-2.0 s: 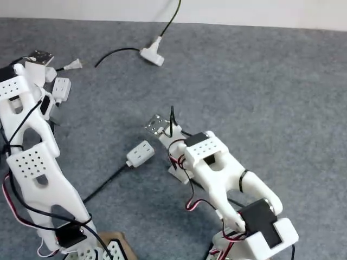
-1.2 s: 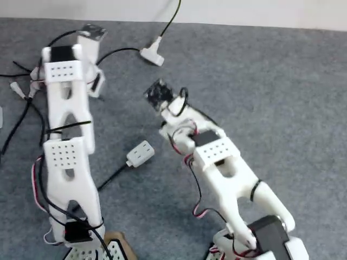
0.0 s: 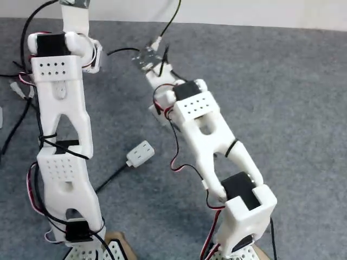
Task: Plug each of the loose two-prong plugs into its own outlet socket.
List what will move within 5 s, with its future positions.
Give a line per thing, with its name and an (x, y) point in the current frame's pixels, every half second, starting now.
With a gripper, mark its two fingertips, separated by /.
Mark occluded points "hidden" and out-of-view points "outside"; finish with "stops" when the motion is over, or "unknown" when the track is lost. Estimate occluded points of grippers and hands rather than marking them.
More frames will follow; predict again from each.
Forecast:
white two-prong plug with black cord: (165, 121) (165, 123) (162, 119) (155, 129) (147, 140) (139, 150) (143, 148) (146, 145) (145, 145) (138, 143) (138, 144)
left gripper: (82, 71)/(98, 73) (61, 86)/(76, 87) (86, 130)/(102, 132) (92, 133)/(108, 135) (98, 136)/(114, 138) (105, 139)/(120, 140) (110, 138)/(129, 137) (116, 136)/(138, 134) (117, 139)/(142, 133) (114, 139)/(137, 134) (109, 134)/(130, 128)
right gripper: (162, 125)/(169, 118) (163, 127)/(170, 121) (159, 122)/(166, 116) (152, 133)/(159, 126) (144, 144)/(151, 137) (137, 154)/(143, 147) (140, 152)/(147, 145) (143, 149)/(150, 144) (142, 149)/(150, 144) (136, 147)/(143, 141) (135, 148)/(143, 141)

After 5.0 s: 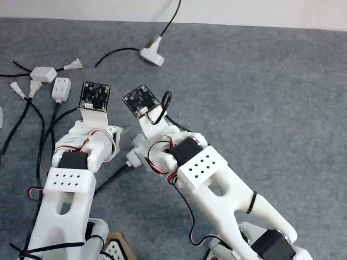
white two-prong plug with black cord: (138, 144) (138, 148) (134, 151) (137, 150) (141, 153) (147, 147) (146, 136) (142, 136) (141, 138) stops
left gripper: (109, 134)/(130, 128) (111, 136)/(130, 133) (111, 137)/(128, 136) (109, 136)/(127, 134) (62, 132)/(82, 125) (44, 144)/(63, 138) (41, 155)/(60, 151) (40, 160)/(58, 156) (39, 160)/(57, 156) (37, 161)/(55, 157) (36, 162)/(54, 157)
right gripper: (135, 148)/(143, 141) (135, 152)/(142, 145) (131, 155)/(138, 148) (134, 155)/(141, 148) (140, 157)/(145, 149) (150, 150)/(147, 142) (151, 136)/(143, 131) (147, 136)/(139, 131) (146, 138)/(138, 133) stops

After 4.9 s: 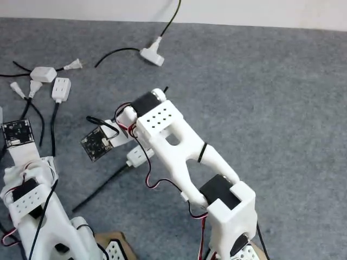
white two-prong plug with black cord: (140, 139) (141, 141) (142, 141) (143, 141) (145, 140) (146, 141) (146, 143) stops
left gripper: (37, 161)/(55, 157) (35, 163)/(53, 158) (31, 162)/(48, 157) (23, 159)/(40, 153) (15, 156)/(32, 148) (9, 152)/(24, 142) (4, 146)/(17, 136) (3, 143)/(14, 131) (21, 145)/(37, 138) (63, 146)/(79, 143) (101, 145)/(117, 147)
right gripper: (145, 139)/(137, 135) (146, 141)/(138, 136) (147, 141)/(139, 137) (148, 141)/(141, 136) (150, 141)/(142, 135) (151, 141)/(143, 136) (152, 143)/(142, 138) (149, 145)/(141, 138) (143, 147)/(147, 133) (180, 148)/(186, 135) (201, 153)/(211, 142)

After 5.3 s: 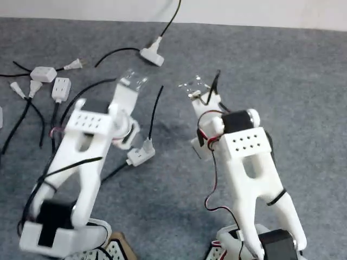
white outlet socket with black cord: (140, 154) (140, 154) (137, 153) (131, 152) (129, 149) (126, 122) (123, 96) (143, 83) (168, 89) stops
white two-prong plug with black cord: (147, 145) (147, 145) (144, 143) (137, 142) (135, 145) hidden hidden hidden (175, 81) stops
left gripper: (120, 144)/(136, 148) (128, 145)/(144, 151) (132, 145)/(145, 153) (126, 144)/(138, 155) (123, 141)/(135, 151) (120, 116)/(132, 126) (117, 90)/(129, 100) (137, 82)/(154, 95) (159, 98)/(183, 114) (88, 79)/(115, 80) (76, 86)/(102, 88)
right gripper: (201, 159)/(212, 151) (208, 162)/(218, 154) (212, 165)/(222, 157) (212, 166)/(222, 158) (211, 169)/(221, 161) (209, 172)/(219, 164) (207, 175)/(216, 167) (205, 175)/(215, 167) stops

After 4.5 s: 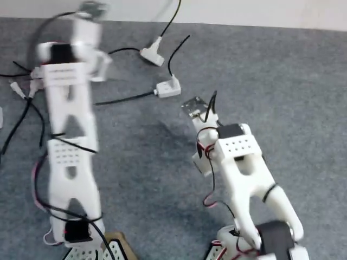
white outlet socket with black cord: (168, 89) (168, 89) (168, 89) (168, 89) (168, 89) (168, 89) (174, 87) (182, 85) stops
white two-prong plug with black cord: (175, 81) (175, 81) (175, 81) (175, 81) (175, 81) (175, 81) (180, 79) (189, 76) stops
white outlet socket with black cord: hidden hidden hidden (61, 90) (61, 90) (68, 92) (91, 96) (119, 106) (146, 135) (165, 160) (164, 175)
left gripper: (88, 79)/(115, 80) (76, 86)/(102, 88) (64, 94)/(89, 97) (51, 101)/(76, 105) (53, 101)/(73, 105) (59, 99)/(74, 105) (81, 101)/(93, 108) (109, 111)/(120, 119) (133, 138)/(142, 148) (153, 161)/(161, 170) (151, 169)/(161, 178)
right gripper: (204, 176)/(214, 168) (204, 176)/(213, 168) (203, 176)/(212, 168) (202, 175)/(211, 168) (202, 175)/(211, 168) (202, 176)/(212, 169) (211, 176)/(221, 168) (224, 177)/(234, 171) (233, 192)/(242, 186) (237, 195)/(246, 189) (237, 195)/(247, 189)

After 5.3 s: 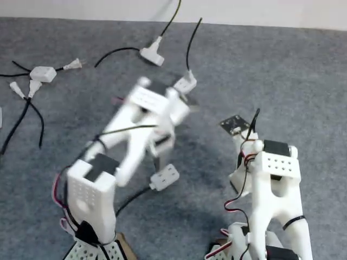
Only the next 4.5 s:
white outlet socket with black cord: (43, 74) (43, 74) (43, 74) (43, 74) (42, 75) (40, 75) (39, 76) (39, 76) (36, 75) (40, 77)
white two-prong plug with black cord: (17, 89) (17, 89) (18, 89) (19, 89) (17, 91) (16, 92) (15, 93) (8, 94) (8, 97) (4, 93)
white two-prong plug with black cord: (35, 88) (35, 88) (35, 88) (34, 88) (32, 87) (30, 87) stops
left gripper: (146, 162)/(159, 172) (83, 106)/(102, 112) (16, 113)/(38, 114) (15, 112)/(37, 112) (15, 109)/(33, 108) (15, 107)/(29, 105) (15, 105)/(25, 103) (9, 108)/(18, 105) (14, 110)/(22, 107) (7, 106)/(15, 103)
right gripper: (237, 195)/(247, 189) (220, 191)/(230, 184) (203, 176)/(213, 169) (203, 177)/(213, 169) (204, 180)/(214, 173) (204, 184)/(214, 176) (204, 187)/(214, 179) (204, 187)/(214, 179) (205, 190)/(215, 182) (205, 190)/(215, 182)

